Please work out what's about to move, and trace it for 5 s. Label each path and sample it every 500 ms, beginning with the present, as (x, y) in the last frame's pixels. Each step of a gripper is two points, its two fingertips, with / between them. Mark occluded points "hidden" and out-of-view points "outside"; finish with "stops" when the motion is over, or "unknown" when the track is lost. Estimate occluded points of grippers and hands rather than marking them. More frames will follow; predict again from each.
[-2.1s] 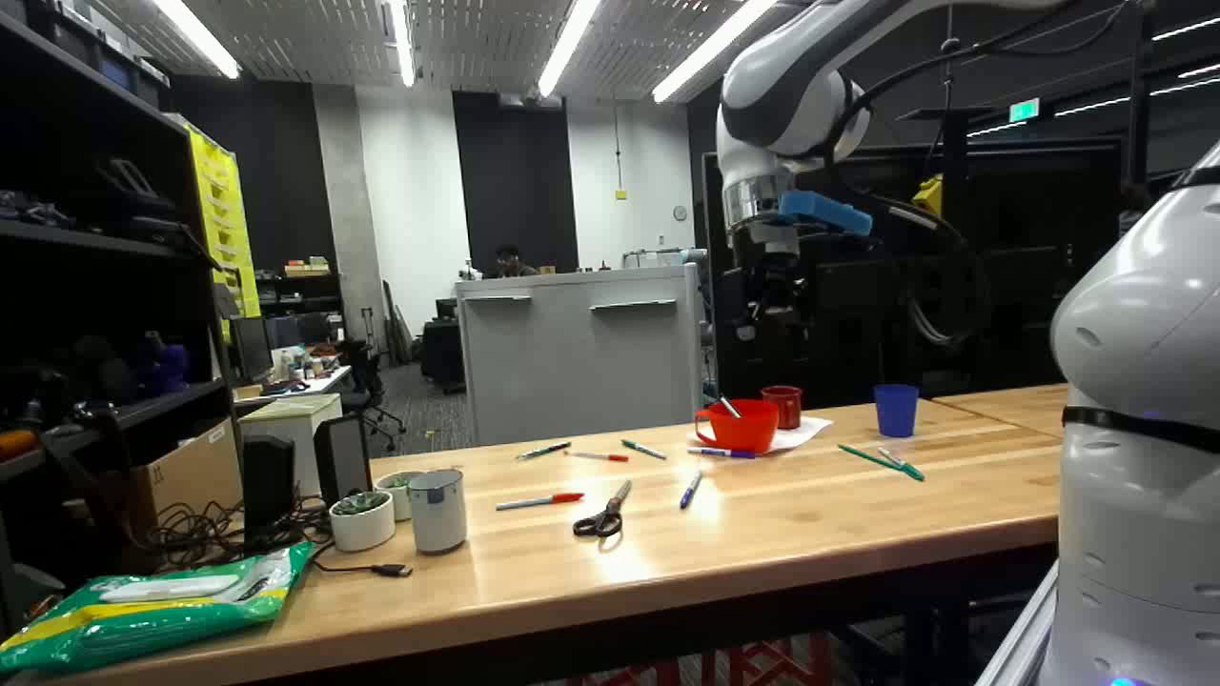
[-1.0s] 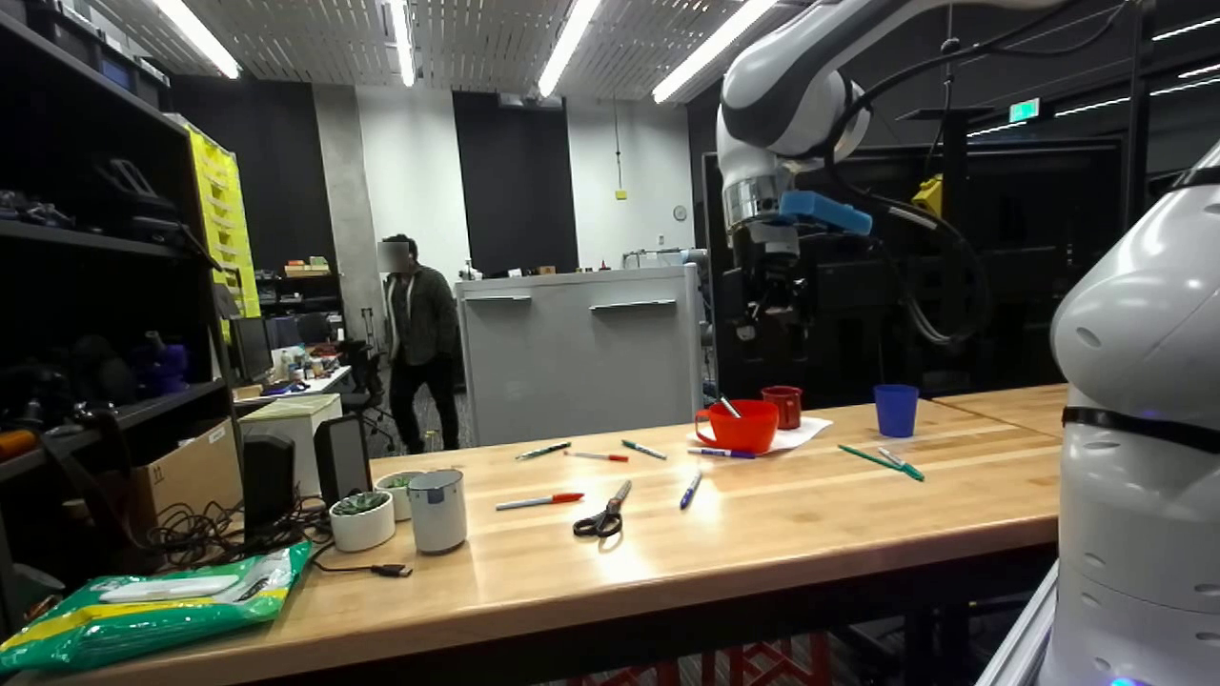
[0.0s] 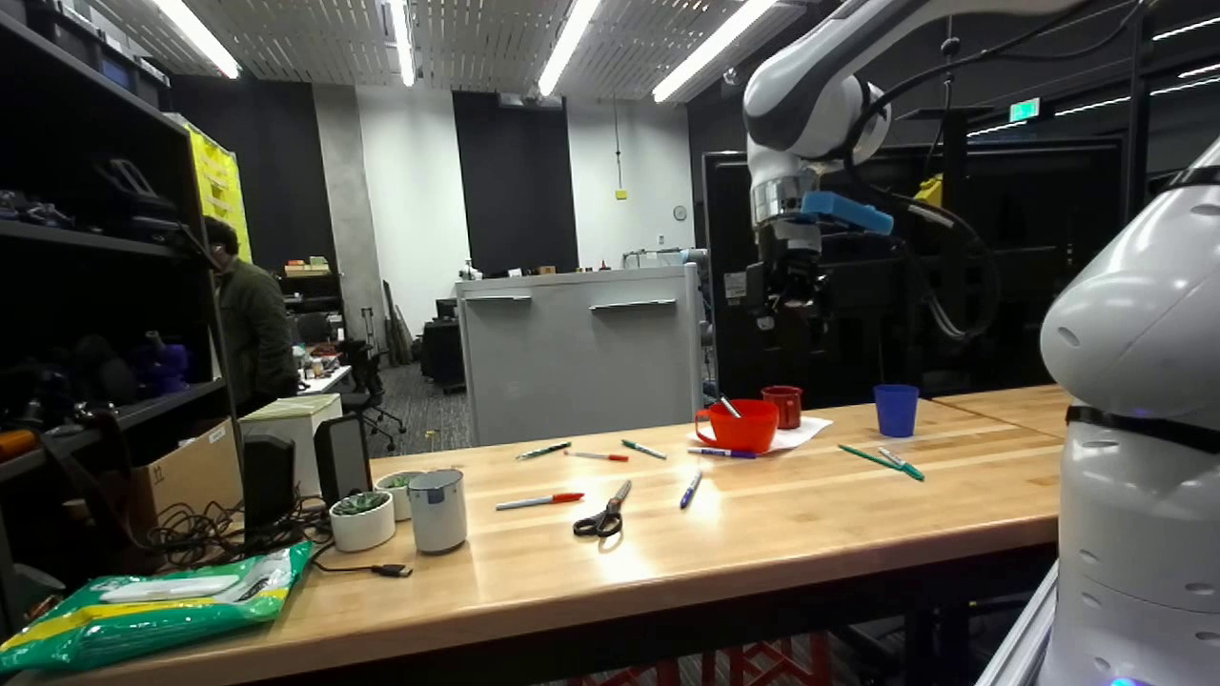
gripper: (815, 356)/(773, 354) (838, 323)/(797, 324) (836, 323)/(795, 324) (830, 339)/(788, 337) (839, 349)/(796, 347) (867, 337)/(825, 339) (874, 333)/(831, 335) (878, 339)/(836, 342) (889, 354)/(847, 359) (897, 366)/(855, 371) (899, 376)/(858, 382)

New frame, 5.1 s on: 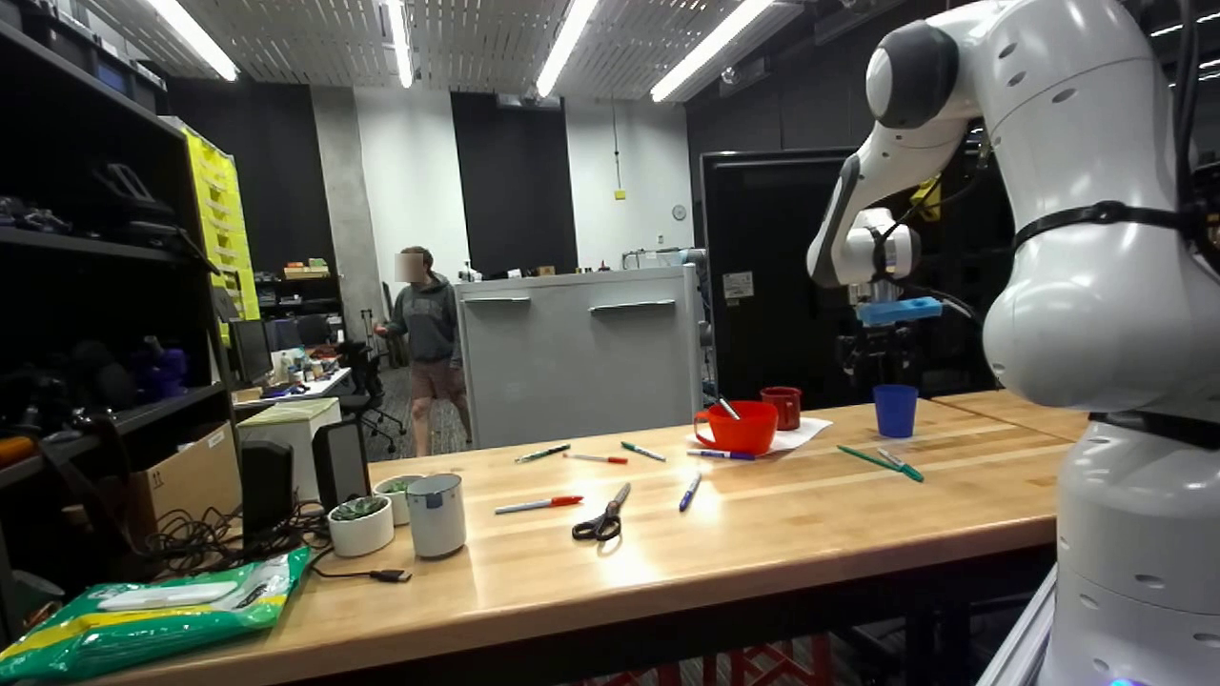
blue plastic cup: (896, 410) (896, 410) (896, 410) (895, 410) (892, 409) (889, 406) (877, 382) (865, 350) (862, 341) (859, 342) (827, 342)
gripper: (899, 377)/(858, 384) (898, 385)/(857, 392) (894, 393)/(854, 399) (890, 403)/(859, 407) (877, 406)/(870, 407) (874, 403)/(872, 403) (864, 378)/(862, 379) (849, 340)/(847, 340) (848, 335)/(846, 335) (847, 335)/(846, 335) (815, 338)/(813, 338)

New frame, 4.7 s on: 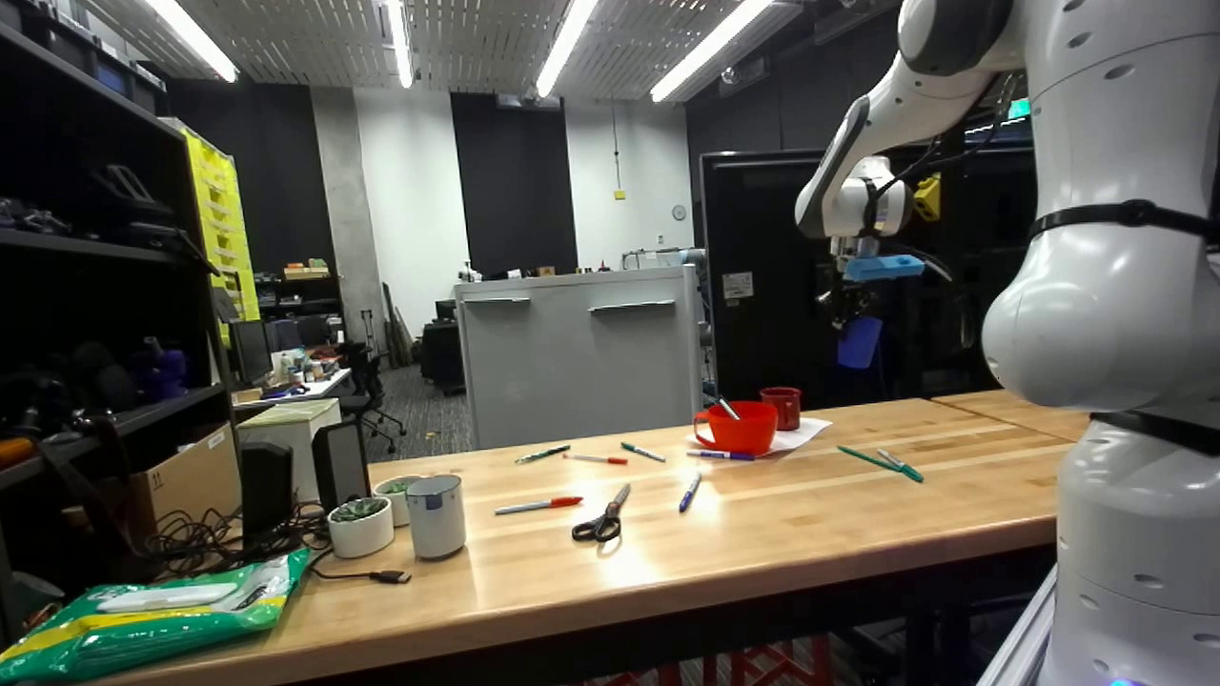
blue plastic cup: (858, 343) (811, 341) (768, 340) (728, 338) (718, 337) (714, 338) (693, 341) (645, 347) (603, 354) (583, 358) (572, 360)
gripper: (844, 336)/(842, 337) (798, 337)/(796, 338) (756, 336)/(754, 336) (717, 333)/(716, 334) (704, 335)/(702, 335) (705, 336)/(704, 336) (685, 340)/(683, 341) (634, 346)/(633, 347) (595, 354)/(594, 354) (565, 360)/(564, 361) (566, 359)/(565, 360)

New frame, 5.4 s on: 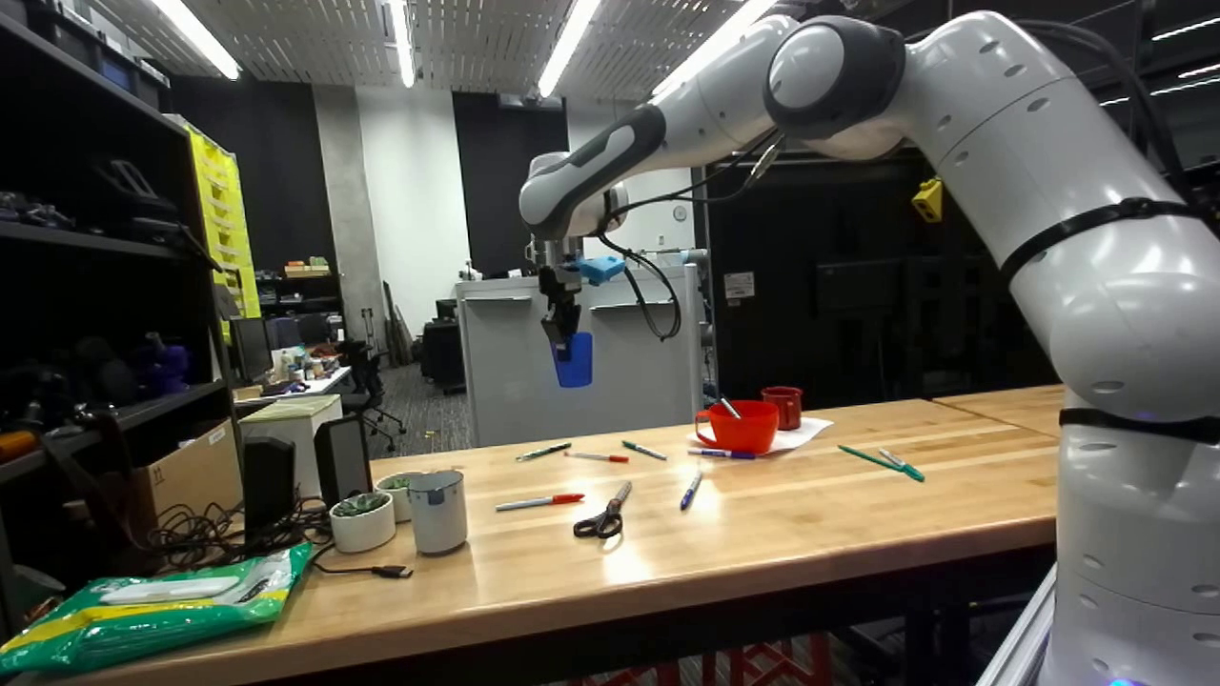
blue plastic cup: (572, 360) (543, 371) (496, 390) (473, 415) (467, 433) (467, 448) (467, 458) (467, 461) (467, 461) (466, 457) (461, 440)
gripper: (566, 360)/(565, 360) (538, 371)/(537, 372) (489, 389)/(489, 389) (467, 416)/(467, 417) (465, 436)/(464, 437) (464, 449)/(464, 450) (466, 457)/(465, 458) (466, 462)/(466, 463) (466, 461)/(465, 462) (466, 460)/(466, 461) (456, 437)/(455, 437)

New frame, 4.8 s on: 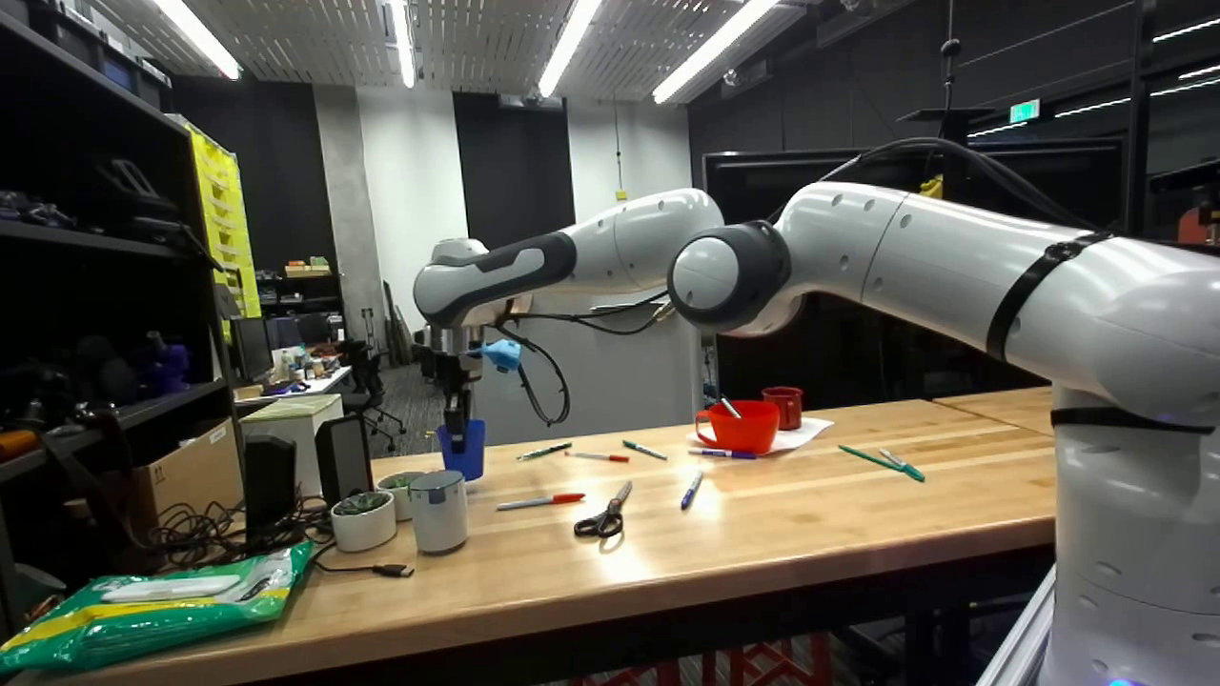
blue plastic cup: (463, 450) (459, 428) (475, 447) (477, 469) (481, 470) (483, 474) stops
gripper: (461, 450)/(460, 451) (458, 424)/(458, 424) (476, 443)/(476, 442) (477, 458)/(477, 458) (476, 461)/(475, 457) (479, 456)/(478, 448) (485, 447)/(484, 443) (490, 443)/(490, 443) (485, 425)/(490, 435) (473, 417)/(482, 433) (476, 421)/(488, 435)

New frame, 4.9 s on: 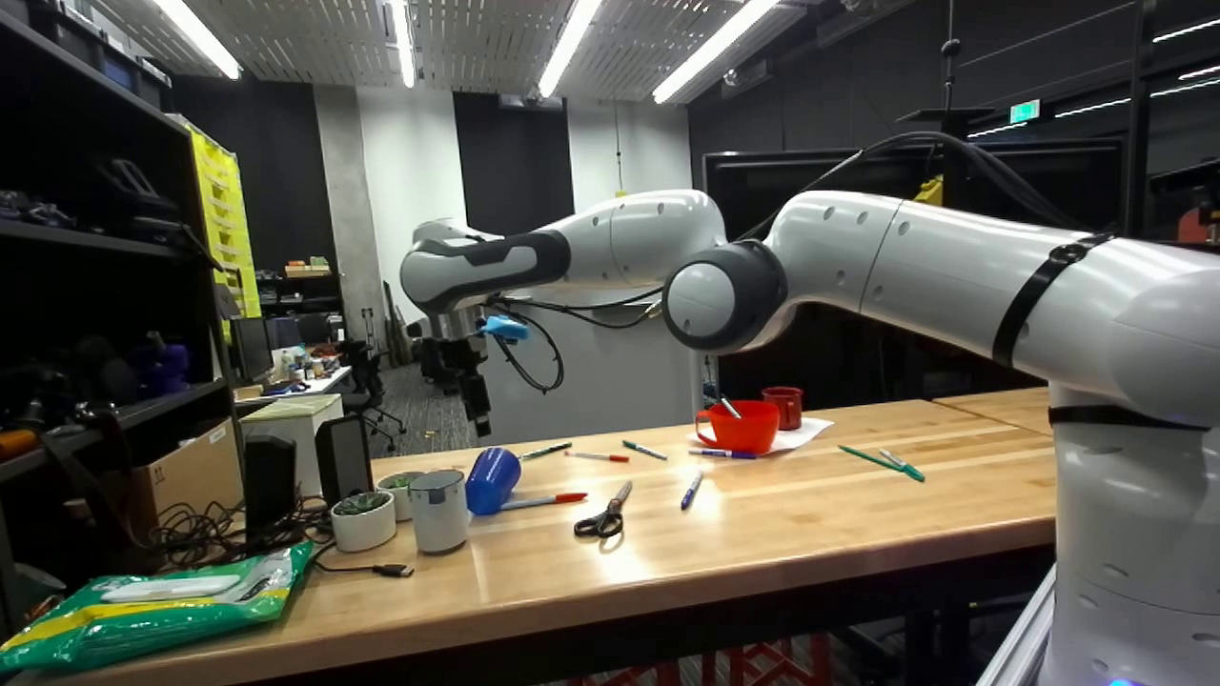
blue plastic cup: (490, 480) (490, 480) (490, 480) (490, 480) (490, 480) (490, 480) (490, 480) (491, 480) (493, 480) (493, 479) (486, 450)
gripper: (476, 419)/(486, 434) (471, 432)/(499, 438) (459, 441)/(501, 439) (455, 455)/(501, 450) (456, 468)/(503, 462) (461, 476)/(508, 469) (466, 484)/(513, 476) (467, 491)/(513, 482) (473, 498)/(511, 490) (473, 497)/(510, 490) (464, 467)/(501, 462)

